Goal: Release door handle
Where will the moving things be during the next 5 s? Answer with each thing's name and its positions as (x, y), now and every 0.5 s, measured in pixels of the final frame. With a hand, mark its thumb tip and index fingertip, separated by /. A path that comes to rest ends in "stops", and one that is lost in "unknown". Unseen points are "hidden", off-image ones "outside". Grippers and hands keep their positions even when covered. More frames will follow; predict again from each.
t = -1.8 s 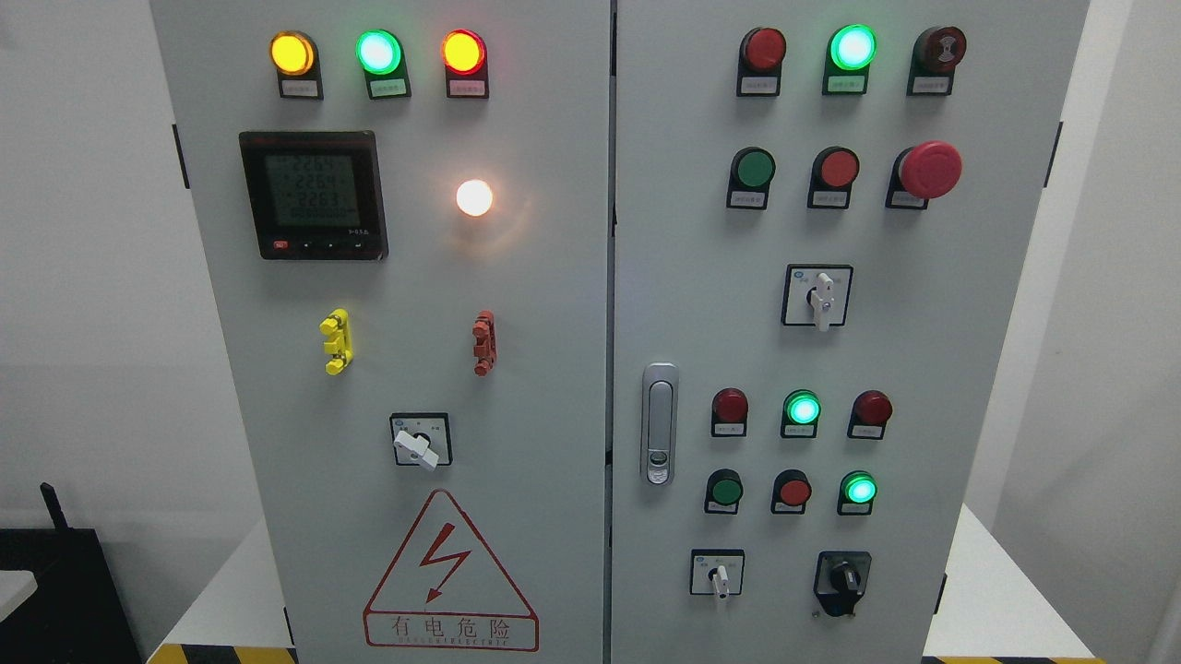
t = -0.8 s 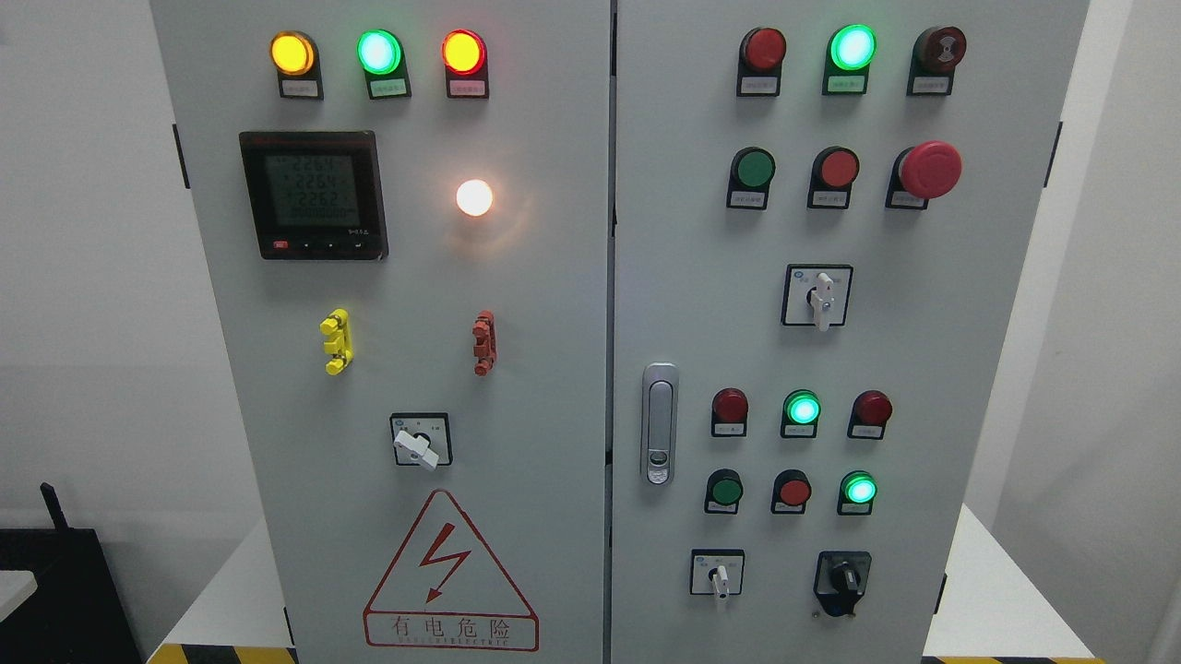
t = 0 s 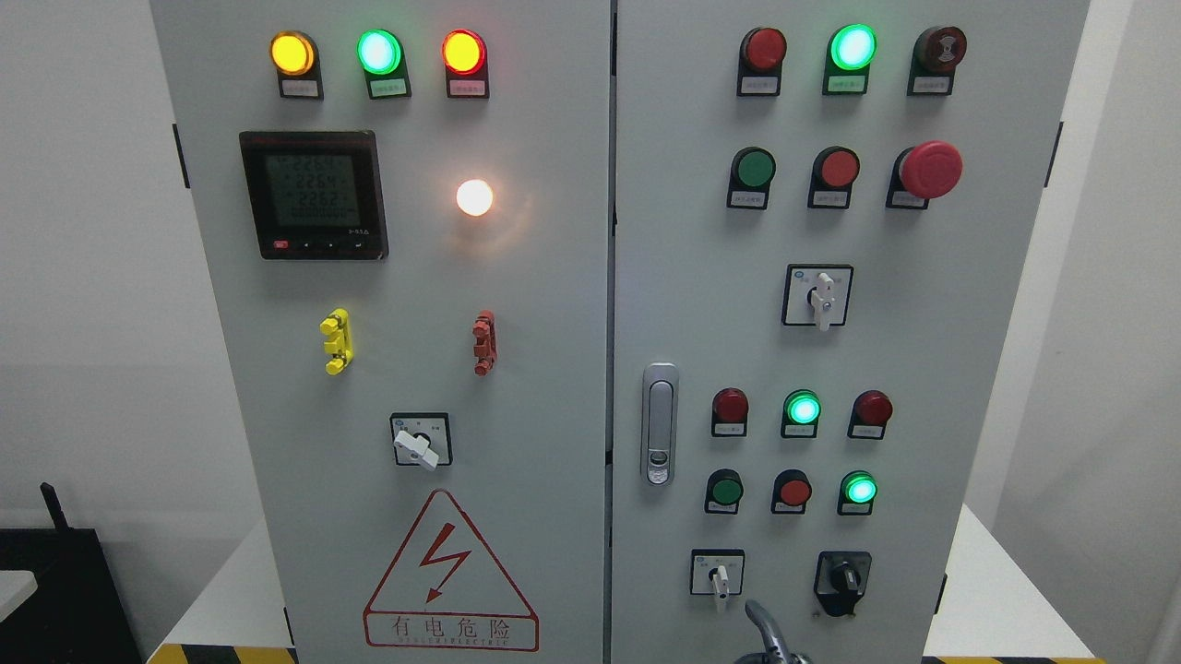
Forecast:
right robot hand: (699, 662)/(751, 603) (662, 631)/(714, 522) (633, 594)/(672, 485) (627, 586)/(664, 479) (622, 579)/(657, 474) stops

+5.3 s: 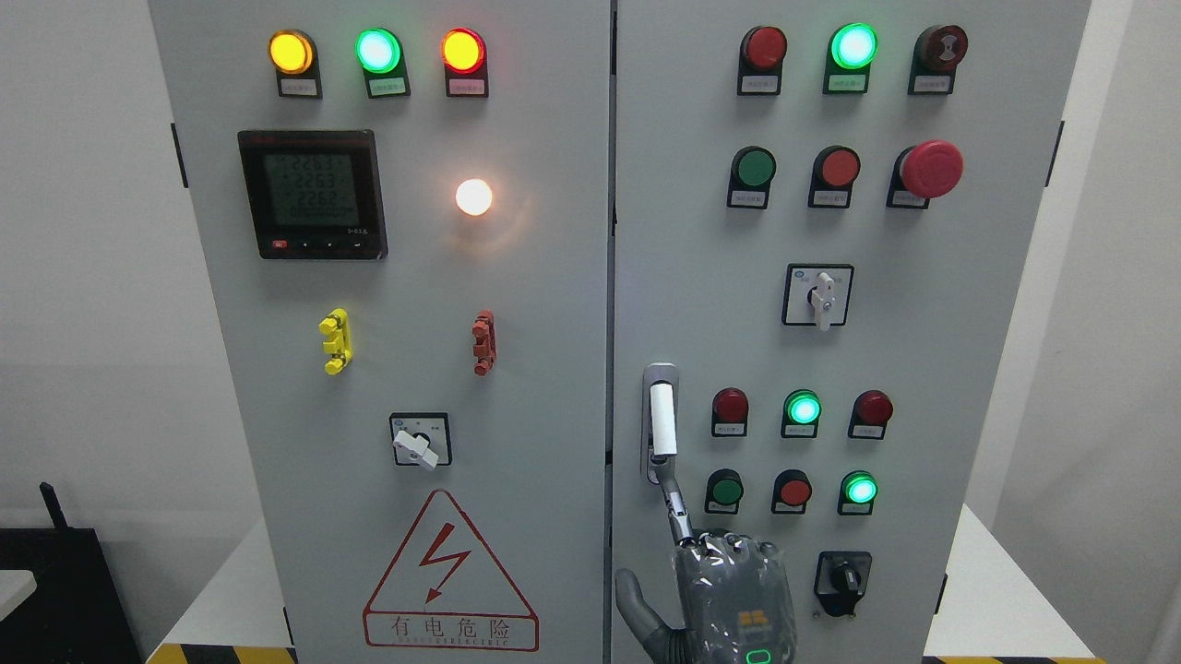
right robot hand: (624, 572)/(659, 463) (633, 561)/(666, 509) (643, 545)/(682, 548) (645, 520)/(698, 549) (653, 481)/(707, 525) (652, 462)/(709, 508) (648, 457)/(707, 501) (645, 455)/(704, 496) stops

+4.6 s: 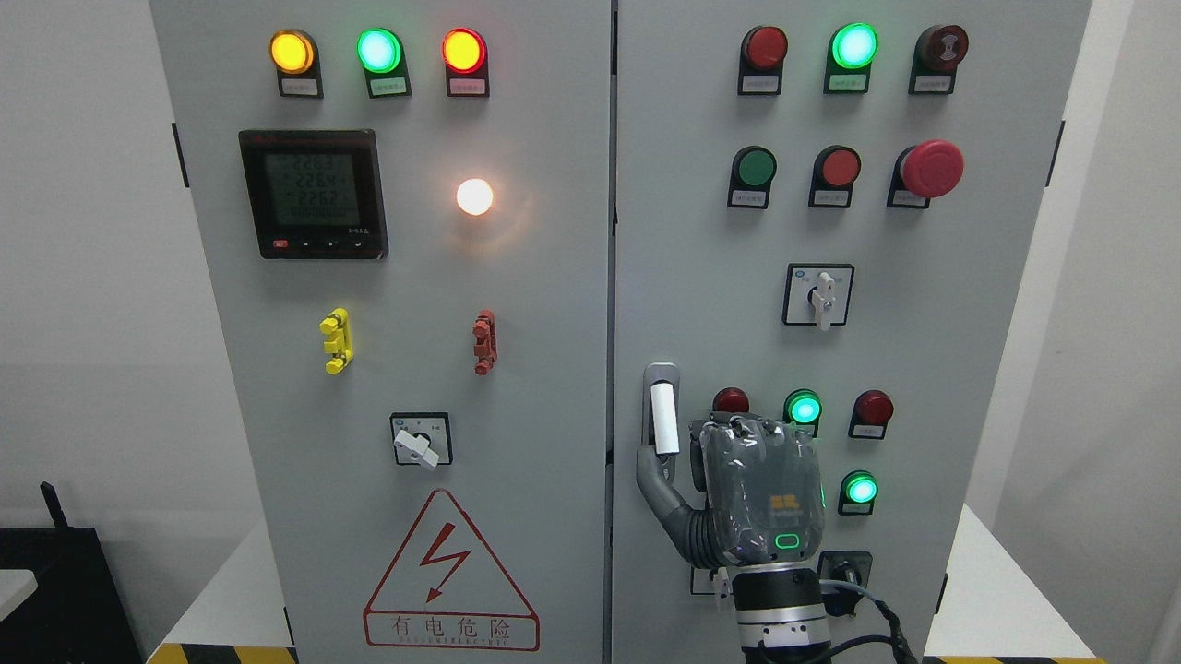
right robot hand: (646, 448)/(699, 487) (649, 448)/(701, 490) (650, 448)/(701, 491) (652, 448)/(704, 492) (654, 448)/(707, 493) (656, 448)/(710, 494) (662, 448)/(715, 494) (668, 448)/(719, 494) (671, 448)/(722, 494) stops

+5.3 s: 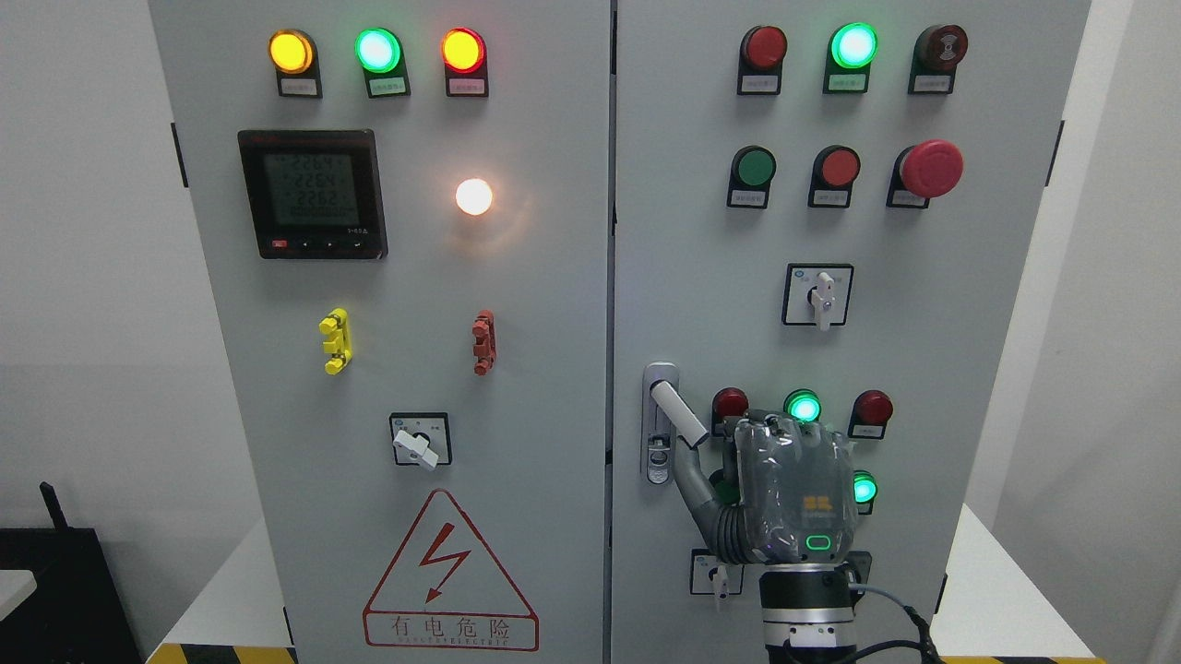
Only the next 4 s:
right robot hand: (681, 441)/(731, 487) (688, 436)/(737, 480) (693, 433)/(743, 475) (696, 429)/(745, 469) (698, 424)/(745, 464) (699, 426)/(745, 470) (704, 453)/(748, 494) (732, 484)/(765, 488) (760, 498)/(786, 437)

